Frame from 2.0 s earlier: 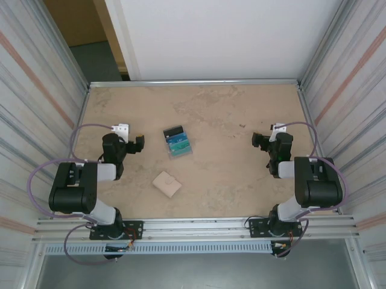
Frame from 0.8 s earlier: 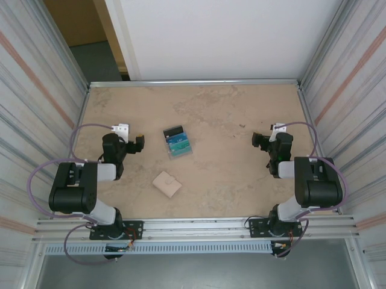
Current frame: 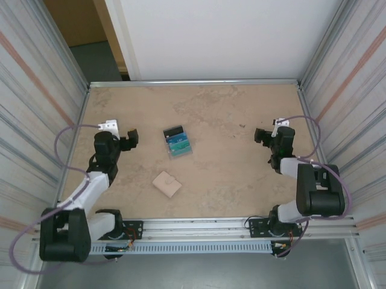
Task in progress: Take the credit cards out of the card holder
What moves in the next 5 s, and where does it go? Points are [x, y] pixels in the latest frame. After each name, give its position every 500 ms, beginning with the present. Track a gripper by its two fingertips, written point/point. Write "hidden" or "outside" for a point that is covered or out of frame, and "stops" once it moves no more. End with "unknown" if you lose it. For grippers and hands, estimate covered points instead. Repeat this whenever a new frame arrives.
pink card holder: [167, 184] [167, 184] [167, 184] [167, 184] [167, 184] [175, 182] [175, 182] [175, 183] [175, 178] hidden [188, 160]
robot's left gripper: [111, 132]/[132, 130] [128, 159]/[148, 152] [150, 180]/[172, 175] [153, 186]/[174, 180] [157, 188]/[178, 184] [166, 176]/[187, 177] [166, 179]/[187, 183] [168, 179]/[186, 183] [170, 176]/[184, 179] [177, 165]/[190, 171] [184, 156]/[196, 164]
robot's right gripper: [261, 129]/[282, 131] [268, 122]/[289, 127] [259, 128]/[280, 133] [255, 130]/[276, 135] [258, 129]/[279, 134] [260, 130]/[282, 136] [261, 131]/[282, 137] [261, 133]/[282, 139] [256, 130]/[276, 137] [228, 139]/[244, 145] [201, 152]/[213, 155]

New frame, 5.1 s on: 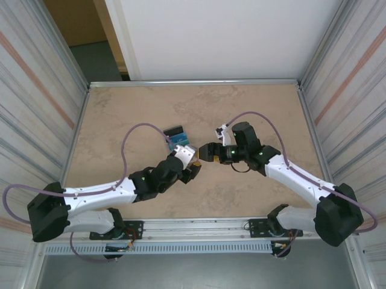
pink card holder: [188, 160] [189, 158] [191, 158] [196, 153] [201, 148] [196, 152] [193, 156] [193, 154] [193, 153] [194, 153] [190, 147]
robot's left gripper: [185, 154]/[198, 162] [188, 154]/[200, 163] [187, 152]/[202, 163] [180, 145]/[199, 160] [159, 143]/[173, 150] [179, 152]/[185, 163] [187, 159]/[188, 165] [190, 158]/[190, 161] [188, 153]/[192, 162] [191, 158]/[192, 165] [189, 156]/[190, 158]
robot's right gripper: [197, 154]/[208, 156] [191, 154]/[200, 155] [195, 154]/[197, 154] [205, 145]/[206, 145] [207, 142]/[209, 142] [202, 145]/[202, 145] [198, 150]/[199, 149] [197, 146]/[200, 144] [194, 144]/[195, 144] [196, 146]/[197, 145] [198, 141]/[204, 139]

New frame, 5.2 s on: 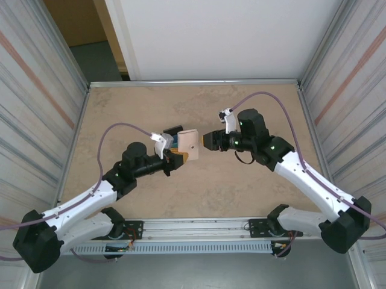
pink card holder: [188, 145] [185, 141] [184, 140] [184, 140] [184, 140] [184, 141] [184, 141] [184, 141] [184, 140] [183, 139] [188, 143]
robot's right gripper: [201, 138]/[209, 136] [192, 142]/[199, 139] [185, 141]/[194, 138] [183, 142]/[192, 139] [186, 141]/[193, 139] [189, 140]/[193, 139] [189, 140]/[190, 139] [190, 140]/[190, 140] [199, 137]/[199, 137] [205, 136]/[217, 136] [202, 142]/[210, 136]

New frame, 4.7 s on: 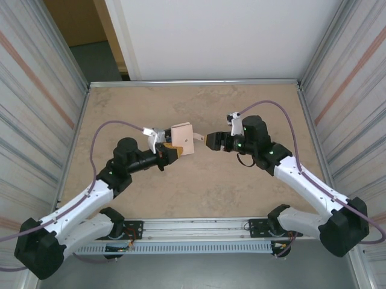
pink card holder: [182, 139] [190, 144] [191, 144] [191, 144] [192, 144] [192, 142] stops
robot's left gripper: [181, 148]/[182, 149] [187, 153]/[188, 154] [188, 153]/[188, 155] [188, 153]/[189, 155] [188, 152]/[189, 154] [183, 145]/[189, 154] [186, 145]/[192, 152] [187, 145]/[190, 148] [186, 145]/[189, 147] [184, 142]/[188, 145] [184, 143]/[185, 144]
robot's right gripper: [205, 138]/[217, 136] [202, 143]/[209, 137] [204, 144]/[208, 140] [203, 145]/[205, 141] [200, 146]/[200, 145] [203, 145]/[203, 145] [205, 142]/[206, 141] [206, 141]/[207, 141] [204, 143]/[205, 142] [202, 145]/[203, 144] [202, 145]/[206, 143]

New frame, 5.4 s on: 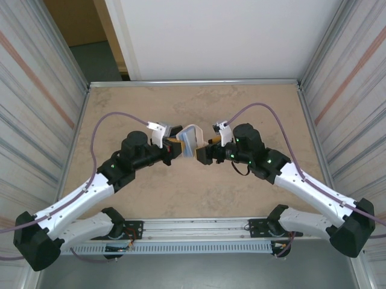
robot's right gripper: [195, 150]/[208, 141] [187, 153]/[201, 143] [197, 144]/[204, 140] [196, 145]/[209, 139] [188, 153]/[203, 143] [185, 153]/[199, 143] [186, 152]/[198, 144] [189, 148]/[195, 144] [191, 147]/[196, 145] [195, 143]/[200, 141] [198, 142]/[202, 141]

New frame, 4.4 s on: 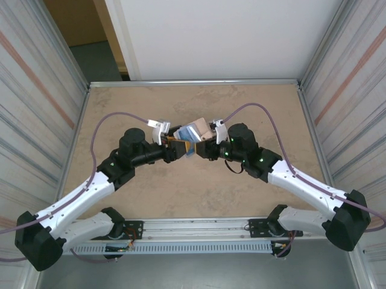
pink card holder: [192, 137] [193, 138] [193, 139] [194, 140] [194, 140] [194, 140] [194, 140] [194, 141] [194, 143] [195, 145] [196, 146]
robot's left gripper: [183, 142]/[189, 144] [186, 144]/[187, 144] [183, 144]/[184, 145] [184, 145]/[185, 146] [184, 145]/[185, 146] [183, 146]/[185, 146] [183, 146]/[185, 146] [182, 147]/[183, 147] [181, 146]/[183, 146] [194, 147]/[196, 148] [188, 148]/[190, 149]
robot's right gripper: [194, 144]/[198, 142] [196, 143]/[200, 142] [210, 137]/[217, 136] [209, 146]/[217, 142] [188, 155]/[193, 151] [185, 152]/[193, 147] [195, 143]/[200, 141] [222, 137]/[229, 137] [217, 141]/[231, 140] [224, 138]/[239, 139] [215, 140]/[226, 140]

